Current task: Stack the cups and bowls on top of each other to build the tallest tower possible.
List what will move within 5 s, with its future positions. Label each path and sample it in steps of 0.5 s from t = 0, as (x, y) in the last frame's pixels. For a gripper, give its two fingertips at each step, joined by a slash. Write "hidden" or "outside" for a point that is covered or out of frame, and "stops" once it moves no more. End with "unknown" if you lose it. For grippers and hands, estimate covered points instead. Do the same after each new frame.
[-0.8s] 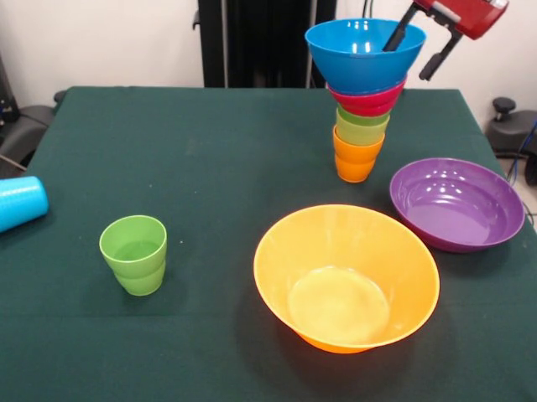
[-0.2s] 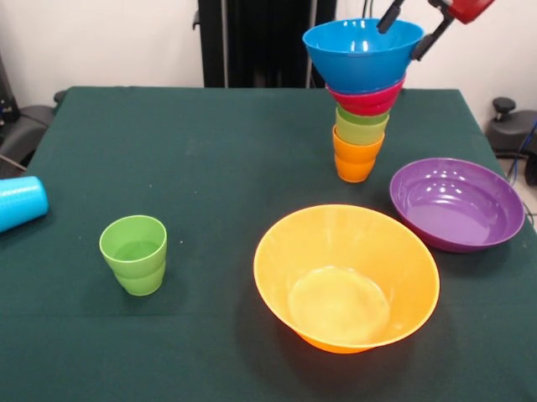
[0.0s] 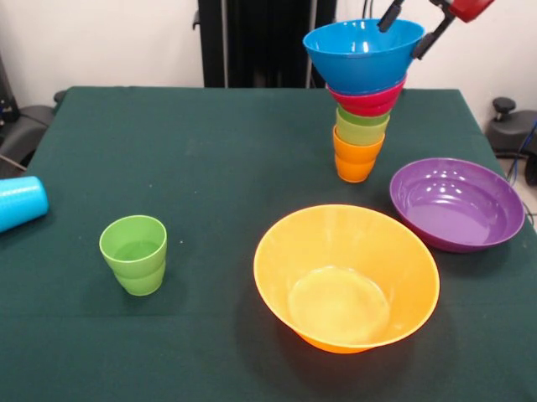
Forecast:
gripper: (412, 56)/(387, 35) (423, 50)/(395, 29) (443, 38)/(411, 17) (470, 23)/(433, 2) (470, 13)/outside (425, 9)/outside (424, 5)/outside (462, 16)/outside (533, 14)/outside outside outside

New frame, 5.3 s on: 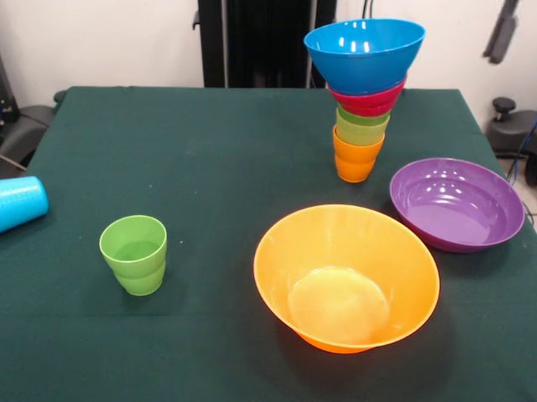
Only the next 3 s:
gripper: outside/(503, 63) (498, 131)/(453, 112) (474, 149)/(432, 130) (461, 149)/(420, 130) (477, 148)/(434, 130) (482, 148)/(441, 132) (498, 151)/(458, 136)

